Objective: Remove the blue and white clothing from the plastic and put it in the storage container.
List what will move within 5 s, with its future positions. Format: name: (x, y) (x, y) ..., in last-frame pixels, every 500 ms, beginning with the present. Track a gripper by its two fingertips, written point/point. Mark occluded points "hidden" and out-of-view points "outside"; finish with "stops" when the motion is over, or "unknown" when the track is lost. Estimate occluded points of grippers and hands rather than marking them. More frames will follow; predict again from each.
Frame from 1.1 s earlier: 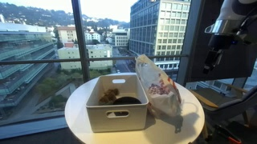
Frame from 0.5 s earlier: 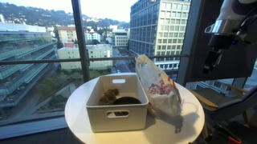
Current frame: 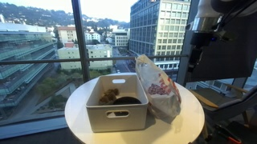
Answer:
blue and white checkered clothing: (161, 98) (161, 98) (161, 98) (161, 98) (161, 98) (161, 98) (161, 99) (161, 100) (162, 100) (162, 95) (162, 85)
gripper: (193, 67)/(190, 72) (167, 64)/(166, 70) (154, 74)/(154, 82) (155, 80)/(156, 88) (153, 83)/(152, 91) (154, 89)/(153, 96) (155, 96)/(154, 103) (154, 99)/(154, 103) (156, 101)/(156, 102) (160, 94)/(160, 95) (164, 76)/(164, 77)

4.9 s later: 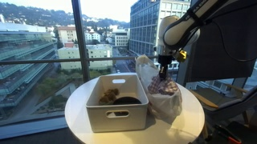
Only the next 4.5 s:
blue and white checkered clothing: (163, 90) (161, 72) (166, 40) (164, 20) (131, 18) (109, 37) (112, 67) (117, 90) (119, 97) (119, 98)
gripper: (163, 82)/(163, 82) (166, 57)/(166, 57) (170, 19)/(170, 19) outside outside outside/(111, 0) (114, 45)/(114, 45) (121, 77)/(121, 77) (122, 78)/(120, 82) (133, 53)/(129, 61)

